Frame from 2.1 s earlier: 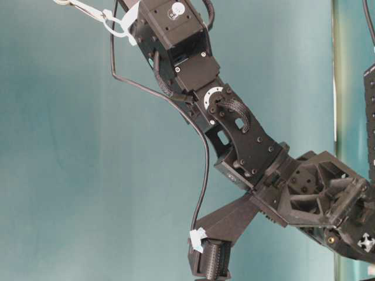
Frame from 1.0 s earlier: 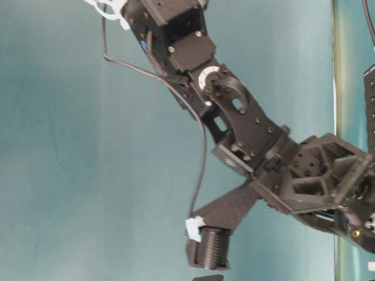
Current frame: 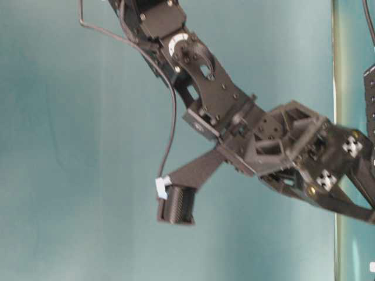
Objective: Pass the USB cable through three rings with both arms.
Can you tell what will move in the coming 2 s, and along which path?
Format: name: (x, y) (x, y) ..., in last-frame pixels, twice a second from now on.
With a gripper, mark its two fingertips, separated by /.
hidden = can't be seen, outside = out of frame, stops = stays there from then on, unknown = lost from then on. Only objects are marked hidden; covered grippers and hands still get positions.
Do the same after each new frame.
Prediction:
black robot gripper: outside (323, 183)/(331, 176) (283, 122)/(300, 116) (264, 95)/(280, 85) (253, 81)/(266, 66)

